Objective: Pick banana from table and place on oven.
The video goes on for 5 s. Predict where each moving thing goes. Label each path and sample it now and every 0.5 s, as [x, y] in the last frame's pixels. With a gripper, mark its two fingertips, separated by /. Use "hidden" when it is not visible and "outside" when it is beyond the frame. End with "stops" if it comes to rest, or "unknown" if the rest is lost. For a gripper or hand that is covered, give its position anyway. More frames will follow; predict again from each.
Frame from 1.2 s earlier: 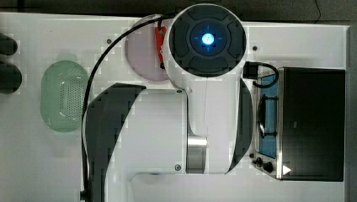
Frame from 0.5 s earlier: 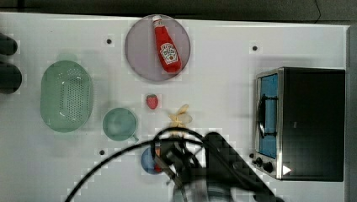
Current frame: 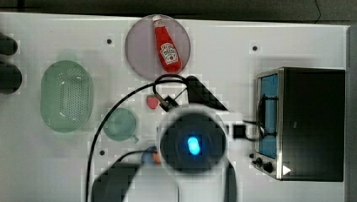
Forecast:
gripper: [200, 134]/[175, 108] [192, 128]/[174, 109] [185, 127]/[168, 110] [179, 139]/[163, 125] [176, 131]/[169, 124] [177, 124]/[170, 117] [184, 124]/[175, 116] [195, 140]/[183, 127] [263, 138]/[255, 127] [323, 145]/[313, 137] [344, 144]/[330, 136]

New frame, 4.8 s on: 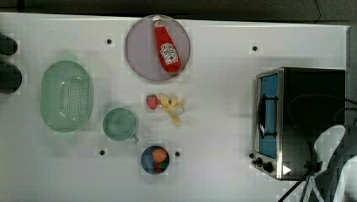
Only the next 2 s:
gripper: [342, 150]/[331, 142] [344, 138]/[318, 126] [341, 127]/[309, 114] [310, 141]/[274, 117] [248, 139]/[216, 107]

